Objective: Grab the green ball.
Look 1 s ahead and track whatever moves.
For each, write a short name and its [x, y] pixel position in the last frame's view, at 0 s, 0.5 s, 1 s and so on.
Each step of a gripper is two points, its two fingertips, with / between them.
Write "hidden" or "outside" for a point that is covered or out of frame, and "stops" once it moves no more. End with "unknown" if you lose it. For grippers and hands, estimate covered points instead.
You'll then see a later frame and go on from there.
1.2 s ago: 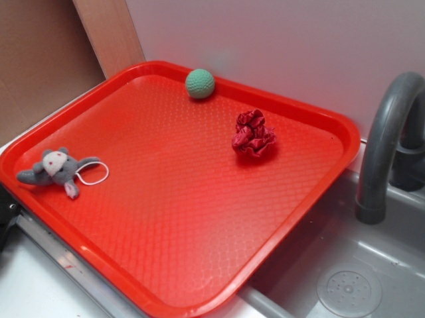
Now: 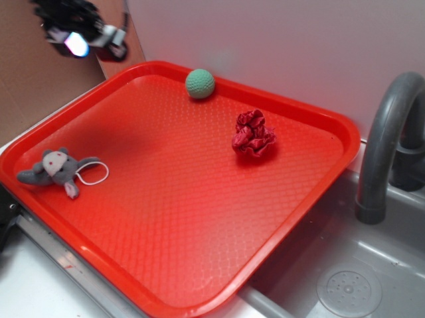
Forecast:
robot's right gripper: [64, 52]/[97, 52] [154, 84]/[184, 90] [192, 94]/[222, 104]

